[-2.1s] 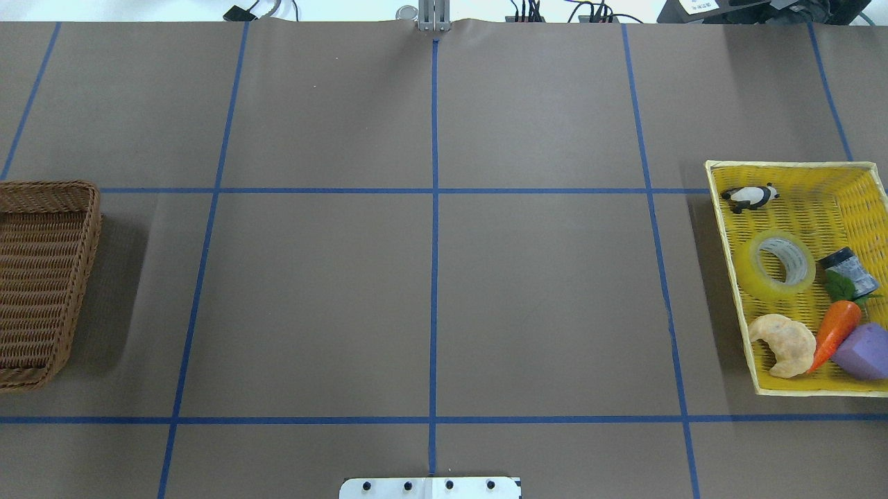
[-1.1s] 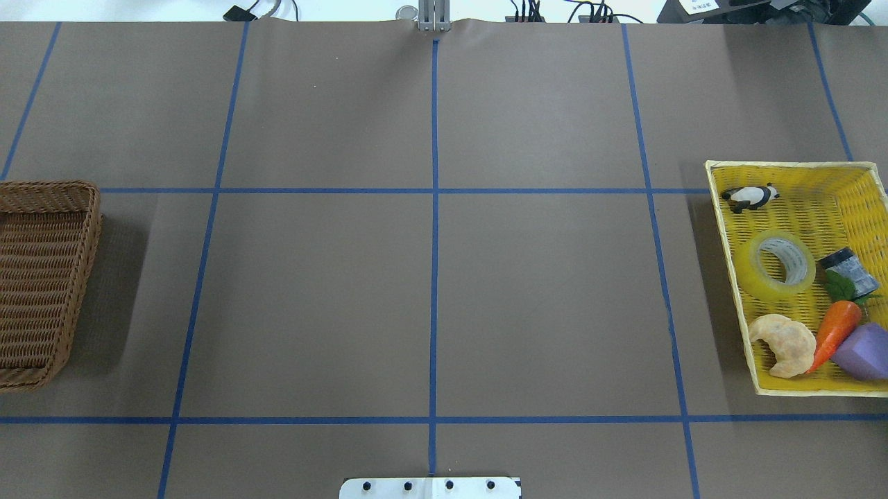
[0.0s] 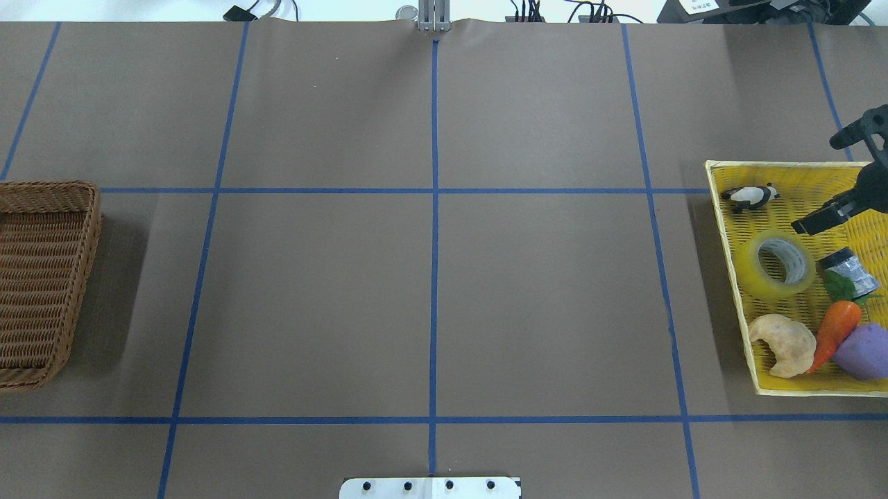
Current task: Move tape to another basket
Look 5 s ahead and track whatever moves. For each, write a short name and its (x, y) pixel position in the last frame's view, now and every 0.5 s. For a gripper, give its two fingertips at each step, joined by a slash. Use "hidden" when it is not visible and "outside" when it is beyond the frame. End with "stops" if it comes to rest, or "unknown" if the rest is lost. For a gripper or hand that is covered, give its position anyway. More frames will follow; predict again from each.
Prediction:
yellow tape roll: (776, 266) (776, 266) (779, 251) (784, 234) (787, 216) (737, 164) (654, 135) (579, 129) (522, 132) (477, 145) (423, 157)
robot's left gripper: outside outside outside outside outside outside outside outside outside/(16, 54) (95, 74)/(135, 67) (176, 121)/(210, 123)
robot's right gripper: (795, 229)/(834, 204) (775, 252)/(810, 225) (780, 257)/(800, 240) (782, 243)/(790, 236) (804, 206)/(812, 200) (761, 153)/(770, 150) (670, 130)/(680, 128) (597, 128)/(607, 127) (545, 134)/(556, 134) (502, 147)/(514, 148) (451, 160)/(463, 160)

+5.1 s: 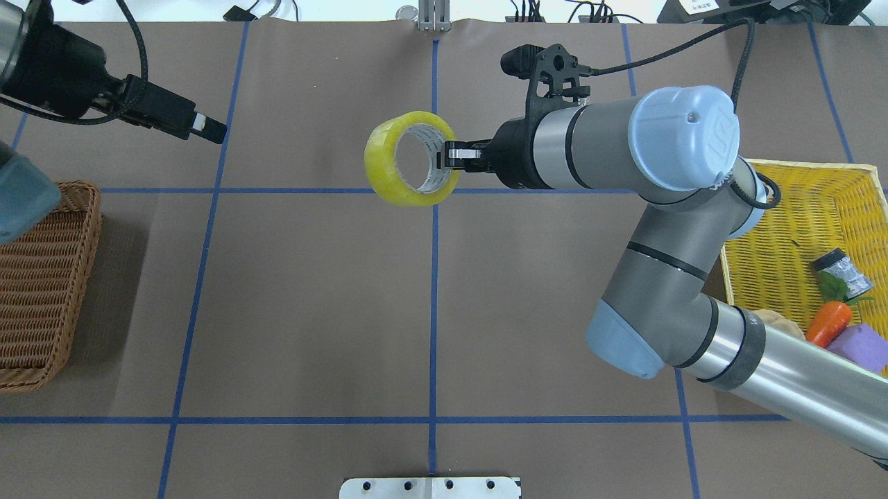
yellow tape roll: (411, 159) (373, 184) (345, 200) (333, 202) (328, 201) (325, 199) stops
robot's left gripper: (189, 130)/(221, 134) (227, 145)/(259, 143) (264, 149)/(299, 143) (275, 160)/(310, 156) (278, 163)/(313, 160) (279, 167)/(314, 164) (281, 175)/(314, 173) (284, 185)/(316, 185) (284, 187)/(316, 187) (300, 192)/(319, 191) (301, 195)/(319, 193)
robot's right gripper: (439, 162)/(451, 163) (401, 185)/(414, 185) (375, 201)/(388, 202) (362, 203)/(375, 204) (358, 202)/(372, 203) (356, 201)/(370, 201) (357, 198)/(371, 198) (358, 197)/(372, 198) (358, 198)/(372, 198) (353, 194)/(368, 195) (338, 190)/(389, 195)

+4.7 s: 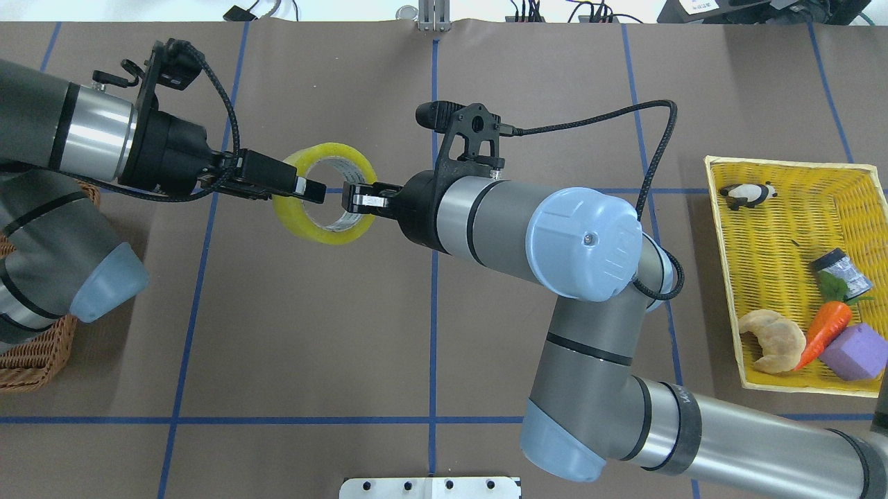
yellow tape roll: (325, 194) (325, 195) (324, 196) (317, 198) (249, 175) (110, 177) (57, 218) (16, 264) hidden (4, 241) (11, 241)
robot's left gripper: (301, 194)/(320, 192) (301, 195)/(319, 193) (300, 196)/(318, 194) (293, 196)/(311, 195) (221, 175)/(238, 171) (87, 172)/(100, 172) outside outside outside outside outside
robot's right gripper: (347, 191)/(370, 193) (340, 192)/(401, 198) (367, 198)/(425, 202) (426, 163)/(479, 171) (519, 131)/(573, 133) (651, 115)/(706, 103) (806, 117)/(855, 97) outside outside stops

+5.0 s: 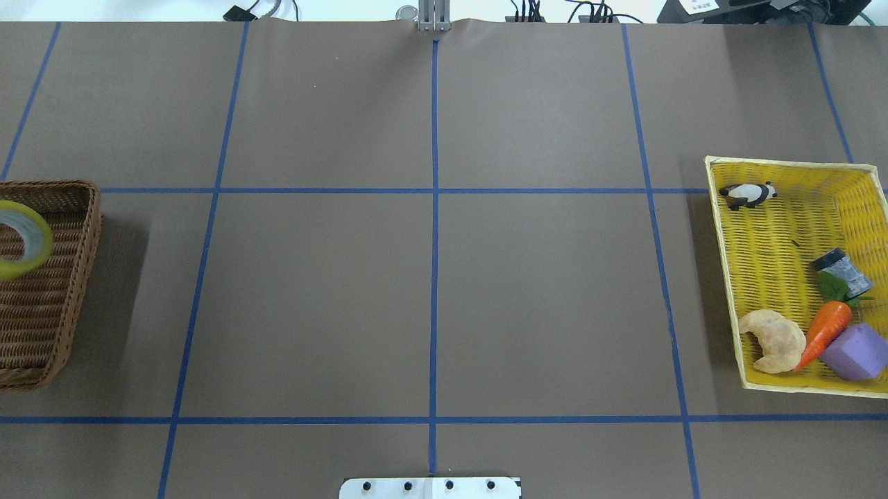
yellow tape roll: (11, 240) (10, 258) (10, 266) stops

